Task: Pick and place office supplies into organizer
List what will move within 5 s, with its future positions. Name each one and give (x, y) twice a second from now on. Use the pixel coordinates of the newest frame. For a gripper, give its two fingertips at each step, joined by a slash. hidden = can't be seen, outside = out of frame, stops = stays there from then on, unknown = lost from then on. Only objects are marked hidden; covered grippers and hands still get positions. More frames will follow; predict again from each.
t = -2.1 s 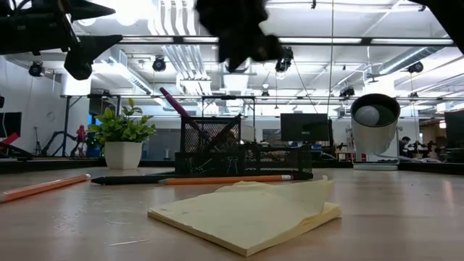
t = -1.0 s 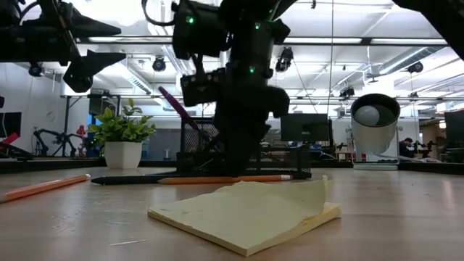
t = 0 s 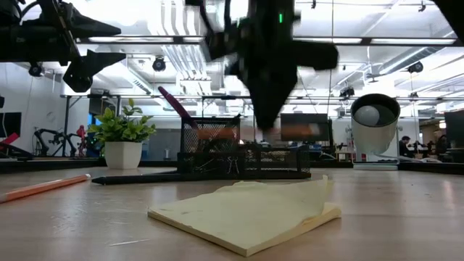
orange pencil: (254, 133) (250, 90) (240, 101) hidden hidden hidden hidden hidden hidden hidden hidden
robot's left gripper: (122, 52)/(118, 30) (122, 47)/(117, 25) (122, 46)/(117, 24) (122, 48)/(117, 25) (122, 48)/(118, 26) (122, 48)/(118, 26) (121, 45)/(118, 22) (114, 62)/(118, 43) (113, 63)/(118, 44) (114, 64)/(118, 45) (114, 67)/(119, 48)
robot's right gripper: (264, 135)/(263, 135) (258, 89)/(257, 89) (252, 97)/(252, 97) (250, 110)/(250, 110) (235, 110)/(233, 108) (236, 103)/(233, 99) (241, 103)/(243, 104) (241, 146)/(245, 145) (246, 158)/(248, 158) (257, 171)/(258, 171) (253, 173)/(252, 172)

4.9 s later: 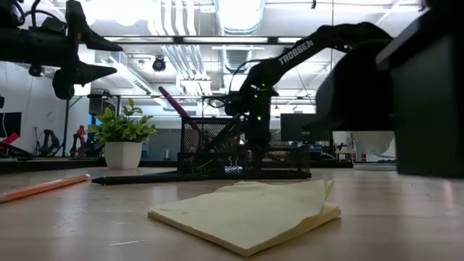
orange pencil: hidden hidden hidden hidden (211, 68) (210, 54) (227, 51) (252, 76) (249, 83) (226, 94) (209, 104)
black mesh desk organizer: (241, 152) (241, 152) (241, 152) (241, 152) (241, 152) (241, 152) (241, 152) (241, 152) (241, 152) (232, 152) (225, 152)
robot's left gripper: (114, 67)/(119, 48) (114, 67)/(119, 48) (114, 67)/(119, 49) (114, 66)/(118, 47) (113, 59)/(118, 42) (116, 54)/(118, 37) (117, 50)/(118, 31) stops
robot's right gripper: (253, 172)/(253, 172) (254, 174)/(254, 173) (258, 167)/(258, 167) (266, 125)/(266, 125) (249, 74)/(249, 74) (244, 39)/(244, 39) (264, 35)/(264, 35) (284, 52)/(283, 52) (277, 61)/(276, 61) (259, 72)/(259, 71) (245, 76)/(245, 76)

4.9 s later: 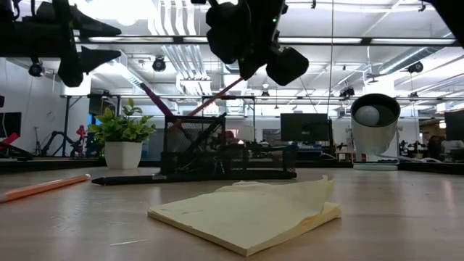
orange pencil: (208, 102) (214, 109) (217, 115) (215, 120) (213, 124) (212, 126) (212, 126) (213, 126) (215, 127) (231, 130) (241, 131)
black mesh desk organizer: (225, 152) (225, 152) (225, 152) (225, 152) (225, 152) (225, 152) (225, 152) (225, 152) (227, 152) (238, 153) (244, 153)
robot's left gripper: (117, 50)/(118, 31) (116, 47)/(117, 27) (116, 47)/(117, 28) (116, 46)/(116, 26) (118, 41)/(114, 16) (118, 44)/(106, 15) (73, 36)/outside (83, 73)/(63, 50) (89, 96)/(72, 76) (89, 95)/(72, 75) (90, 91)/(72, 71)
robot's right gripper: (245, 78)/(245, 77) (256, 80)/(255, 80) (253, 91)/(247, 86) (261, 74)/(252, 63) (316, 32)/(313, 52) (236, 62)/(264, 97) (222, 108)/(220, 117) (181, 135)/(181, 133) (139, 141)/(144, 139) (191, 163)/(195, 158) (181, 165)/(179, 160)

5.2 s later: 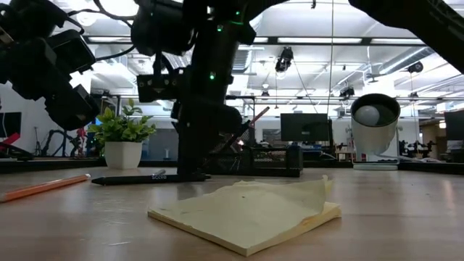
black stylus pen: (151, 179) (156, 179) (181, 174) (220, 86) (230, 95) (237, 100) (243, 105) (246, 112) (234, 123) (231, 132) (228, 141)
robot's left gripper: (90, 91)/(72, 71) (90, 90)/(73, 69) (96, 85)/(80, 65) (107, 47)/(90, 24) (112, 10)/outside (115, 21)/outside (122, 38)/(108, 15) (124, 46)/(110, 23) (122, 41)/(107, 17) (119, 39)/(104, 15) (111, 46)/(94, 22)
robot's right gripper: (181, 178)/(179, 172) (191, 189)/(189, 187) (217, 170)/(216, 170) (242, 89)/(241, 89) (247, 84)/(246, 84) (261, 71)/(260, 71) (277, 86)/(276, 85) (264, 95)/(263, 95) (254, 109)/(253, 108) (252, 111)/(248, 107) (214, 102)/(220, 103)

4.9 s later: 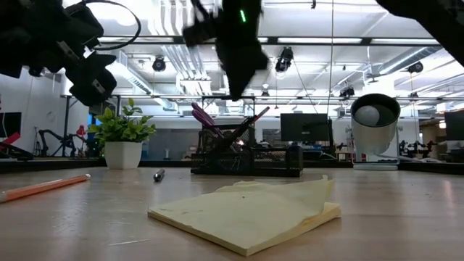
dark gray pen: (160, 175) (160, 175) (160, 175) (160, 175) (178, 175) (196, 116) (214, 74) (224, 63) (230, 51) stops
robot's left gripper: (114, 39)/(97, 14) (94, 94)/(74, 77) outside outside outside outside (104, 13)/outside (139, 4)/outside (186, 21)/(179, 7) (212, 28)/(203, 10) (209, 33)/(202, 18)
robot's right gripper: (235, 102)/(234, 97) (153, 135)/(168, 140) (152, 154)/(174, 158) (147, 174)/(169, 175) (178, 196)/(181, 195) (191, 129)/(191, 129) (213, 75)/(214, 75) (226, 59)/(227, 59) (232, 52)/(232, 51) (233, 53)/(233, 53) (233, 55)/(233, 55)

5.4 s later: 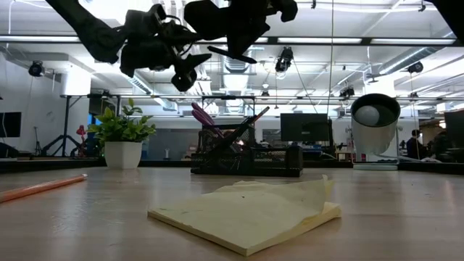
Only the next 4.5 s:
dark gray pen: (232, 55) (232, 56) (233, 57) (231, 75) (226, 101) (219, 114) (221, 131) (226, 136) (226, 136) hidden
robot's left gripper: (210, 46)/(203, 30) (219, 46)/(212, 31) (219, 41)/(217, 37) (218, 39)/(217, 37) (218, 70)/(218, 69) (211, 83)/(210, 82) (217, 89)/(215, 83) (138, 57)/(123, 44) (102, 66)/(88, 47) (110, 68)/(98, 50)
robot's right gripper: (234, 57)/(234, 57) (234, 58)/(234, 58) (233, 59)/(234, 59) (233, 70)/(242, 68) (280, 79)/(297, 80) (308, 90)/(325, 89) (289, 92)/(305, 95) (214, 133)/(224, 138) (263, 168)/(252, 172) (255, 211)/(235, 205)

